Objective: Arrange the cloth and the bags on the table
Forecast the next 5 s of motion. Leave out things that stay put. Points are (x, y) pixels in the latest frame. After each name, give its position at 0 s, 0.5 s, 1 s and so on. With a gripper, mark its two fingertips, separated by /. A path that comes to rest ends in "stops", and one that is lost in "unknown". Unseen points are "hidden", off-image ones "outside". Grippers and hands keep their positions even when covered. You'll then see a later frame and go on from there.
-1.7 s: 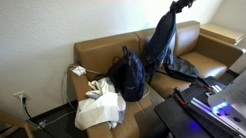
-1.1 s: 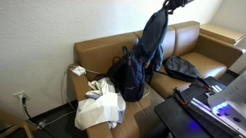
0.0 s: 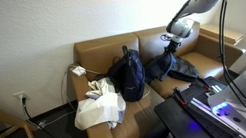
gripper: (166, 56)/(166, 56) (167, 54)/(170, 53) (178, 46)/(185, 45) (189, 48)/(198, 46) (190, 52)/(200, 51) (197, 67)/(207, 68) (197, 68)/(208, 69) (196, 76)/(207, 77) (192, 76)/(201, 79) (190, 77)/(199, 81) (190, 79)/(198, 83)

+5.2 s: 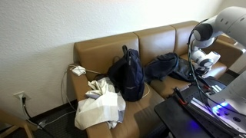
black backpack: (181, 69) (181, 68) (184, 65) (187, 59) (186, 57) (190, 51) (192, 50) (189, 42) (184, 38) (177, 36) (163, 29)
gripper: (190, 79)/(195, 83) (191, 80)/(193, 81) (197, 69)/(198, 69) (201, 54)/(202, 54) (199, 50)/(200, 51) (202, 38)/(203, 39) (202, 36)/(202, 37) (198, 21)/(199, 22) (195, 15)/(195, 15) (184, 12)/(184, 13) outside

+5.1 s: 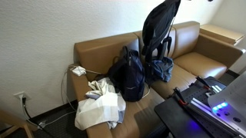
black backpack: (159, 28) (157, 21) (139, 14) (133, 13) (122, 12) (98, 6) (104, 7) (112, 14) (118, 22) (124, 31) (129, 42)
gripper: outside outside outside outside outside outside outside outside outside outside (141, 20)/(141, 21)

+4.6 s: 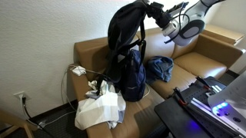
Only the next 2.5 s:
black backpack: (125, 33) (131, 44) (134, 49) (139, 54) (146, 60) (152, 67)
navy blue backpack: (130, 76) (133, 76) (136, 77) (141, 79) (150, 82) (158, 85)
gripper: (143, 2)/(142, 3) (142, 24)/(142, 24) (146, 33)/(147, 37) (146, 35)/(147, 39) (152, 41)/(155, 44) (152, 5)/(154, 14)

